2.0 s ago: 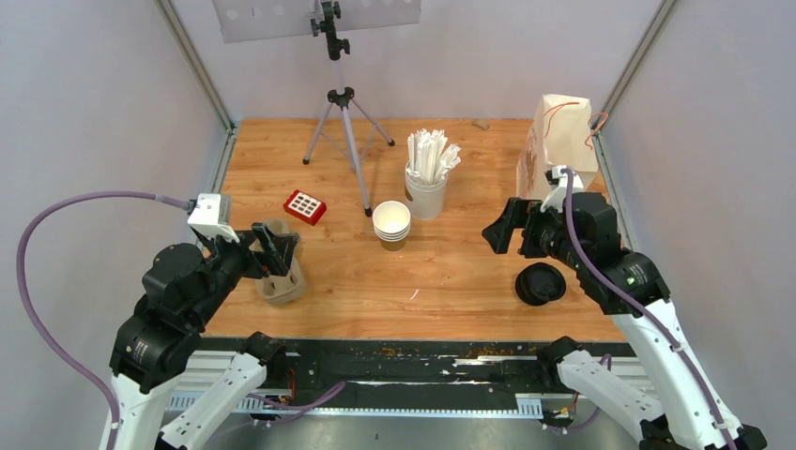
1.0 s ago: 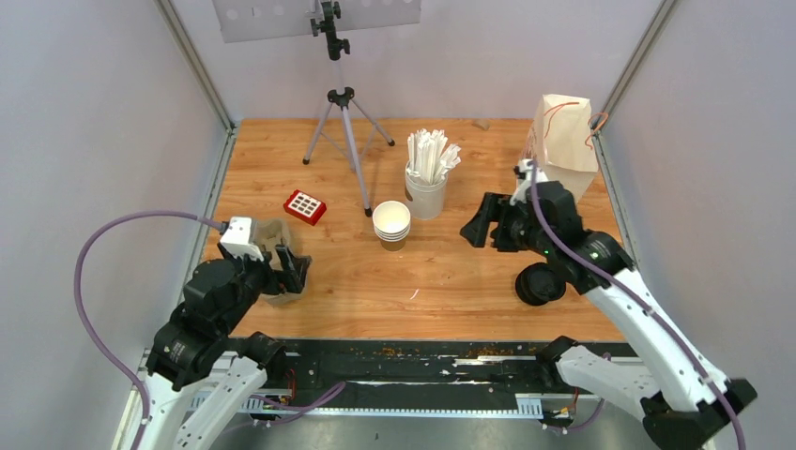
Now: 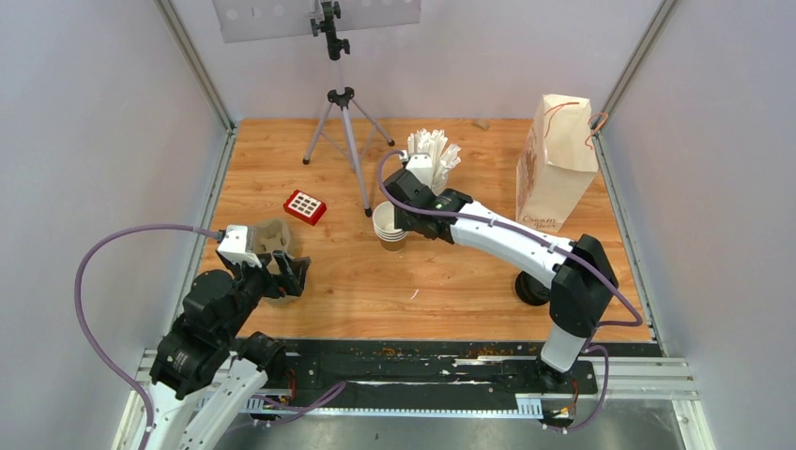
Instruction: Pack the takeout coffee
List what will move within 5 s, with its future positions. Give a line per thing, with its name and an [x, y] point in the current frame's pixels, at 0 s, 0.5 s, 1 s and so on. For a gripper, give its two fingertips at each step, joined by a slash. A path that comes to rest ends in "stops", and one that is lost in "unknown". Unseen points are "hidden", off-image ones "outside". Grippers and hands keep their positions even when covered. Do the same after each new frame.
brown paper cup: [392, 223] [392, 223] [391, 223] [390, 223] [388, 223] [382, 220] [375, 214] [377, 221] [400, 258] [411, 294] [413, 293]
stack of paper cups: [392, 229] [392, 229] [391, 229] [391, 229] [390, 230] [383, 228] [377, 228] stops
robot's right gripper: [403, 216]/[413, 216] [404, 215]/[413, 215] [403, 216]/[411, 216] [403, 218]/[411, 217] [408, 216]/[409, 216] [401, 214]/[402, 214] [397, 202]/[398, 202] [390, 198]/[392, 197] [418, 243]/[419, 243] [425, 282]/[426, 282] [427, 280]/[428, 279]

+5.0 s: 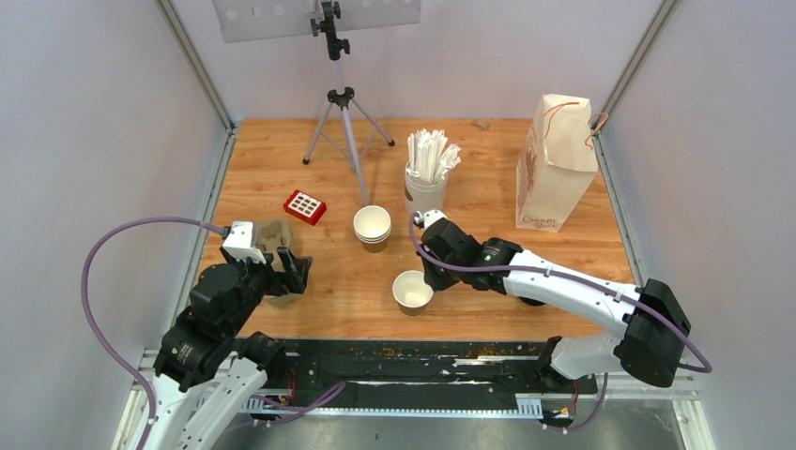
robot's right gripper: [427, 279]/[428, 279] [428, 280]/[438, 277] [486, 264]/[497, 266] [529, 268]/[536, 271] [529, 268]/[533, 270] [529, 273]/[533, 275] stops

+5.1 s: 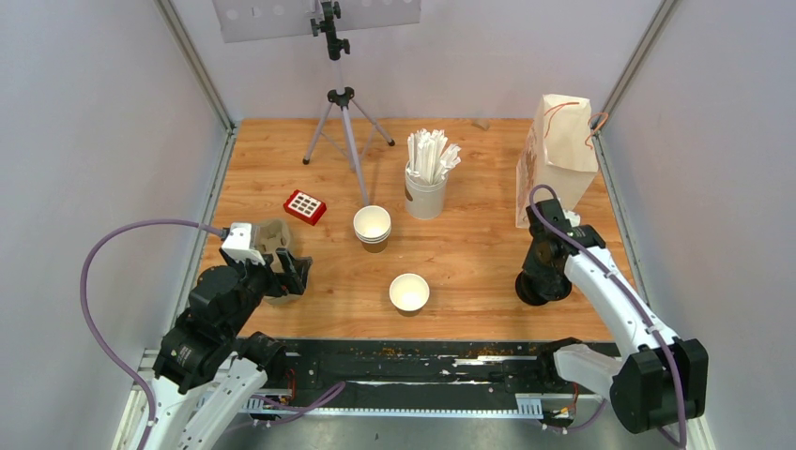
black cup lid: [551, 283] [552, 283] [553, 288] [552, 271] [469, 269] [421, 268] [399, 269] [394, 274] [390, 275] [384, 264] [377, 260]
robot's left gripper: [274, 255]/[309, 257] [274, 255]/[309, 257] [274, 255]/[309, 257] [274, 255]/[309, 257] [304, 253]/[334, 264] [354, 253]/[371, 282] [374, 249]/[386, 288] [383, 254]/[392, 294] [387, 256]/[394, 297] [384, 257]/[392, 291] [365, 238]/[386, 259]
robot's right gripper: [532, 275]/[536, 276] [530, 276]/[535, 277] [536, 278]/[536, 278] [540, 254]/[541, 255] [461, 259]/[462, 259] [402, 268]/[403, 268] [396, 260]/[396, 260] [392, 267]/[392, 267] [389, 270]/[389, 270] [393, 268]/[397, 268] [410, 257]/[440, 258]

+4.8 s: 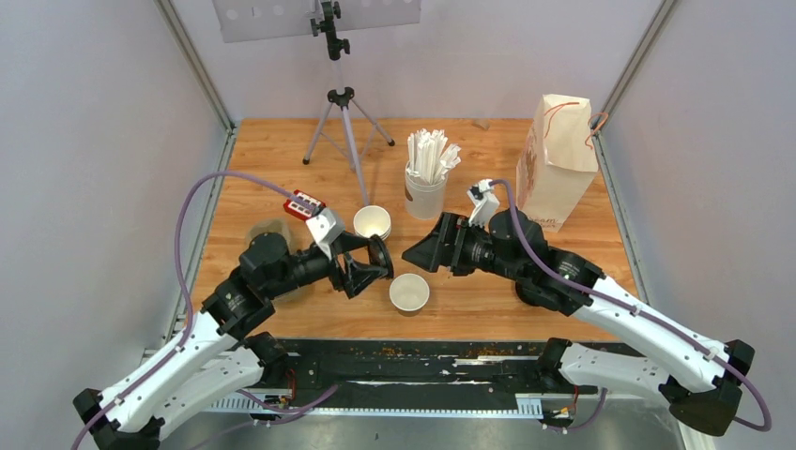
black cup lid: [381, 257] [370, 267] [375, 275] [394, 281] [406, 286] stops
robot's left gripper: [370, 242]/[387, 267] [356, 255]/[379, 272] [367, 261]/[390, 280] [403, 262]/[425, 283] [398, 270]/[420, 292] [401, 276]/[422, 298] [402, 278]/[423, 300] [400, 275]/[424, 302] [401, 249]/[428, 273] [359, 261]/[381, 271] [377, 271]/[393, 277]
robot's right gripper: [404, 254]/[429, 256] [427, 268]/[459, 267] [449, 274]/[483, 272] [468, 279]/[499, 277] [478, 281]/[508, 279] [490, 276]/[522, 275] [488, 273]/[521, 273] [487, 275]/[520, 274] [473, 284]/[499, 281] [434, 287]/[447, 285] [423, 278]/[433, 275]

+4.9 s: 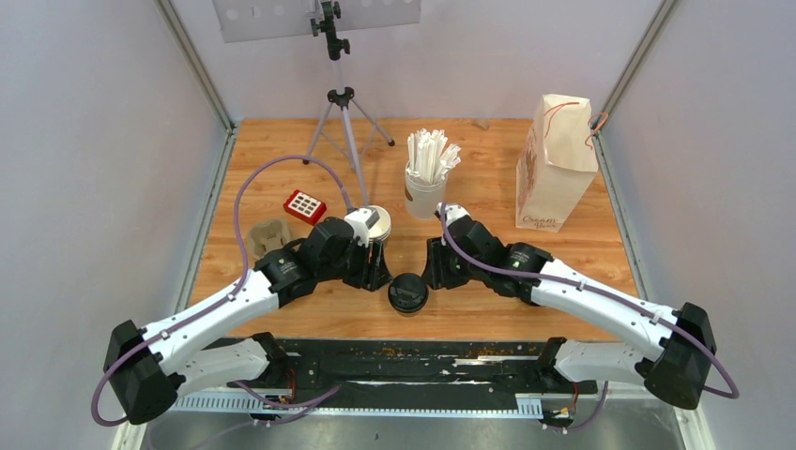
robot's left gripper: [374, 272]/[392, 278] [381, 278]/[393, 282] [386, 281]/[396, 285] [390, 282]/[398, 286] [390, 284]/[398, 287] [389, 287]/[398, 289] [390, 288]/[398, 290] [390, 288]/[398, 290] [367, 237]/[394, 246] [289, 242]/[326, 250] [286, 256]/[320, 270]
robot's right gripper: [424, 278]/[434, 275] [423, 280]/[431, 278] [419, 283]/[425, 281] [420, 284]/[424, 283] [420, 285]/[424, 284] [422, 286]/[429, 284] [406, 298]/[410, 296] [405, 303]/[409, 302] [399, 292]/[427, 283] [392, 297]/[428, 282] [392, 301]/[426, 284]

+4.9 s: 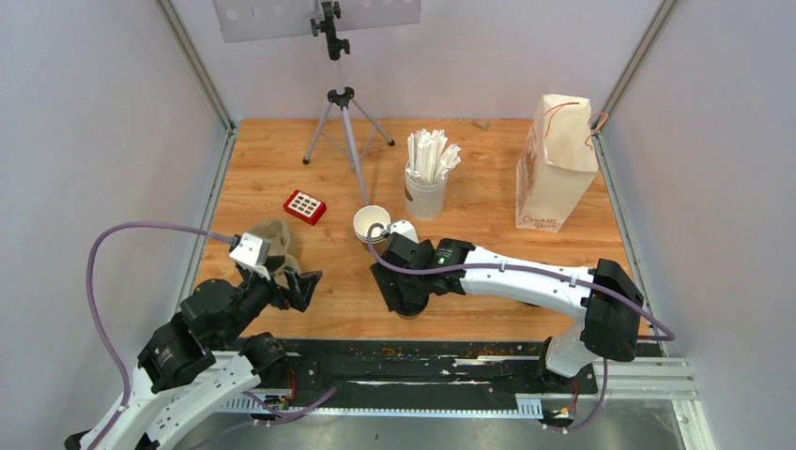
brown paper cup: [409, 295] [409, 295] [433, 275] [483, 250] stops
black cup lid: [408, 295] [408, 295] [433, 273] [484, 245] stops
robot's left gripper: [287, 256]/[321, 270] [285, 254]/[319, 268] [284, 254]/[318, 268] [284, 254]/[318, 268] [283, 254]/[317, 267] [296, 242]/[333, 253] [334, 213]/[354, 217] [349, 216]/[359, 218] [354, 217]/[360, 218] stops
robot's right gripper: [391, 300]/[425, 283] [393, 298]/[423, 283] [417, 274]/[447, 264] [473, 239]/[505, 239] [471, 237]/[510, 237] [464, 249]/[500, 248] [458, 257]/[491, 255] [454, 261]/[486, 258] stops

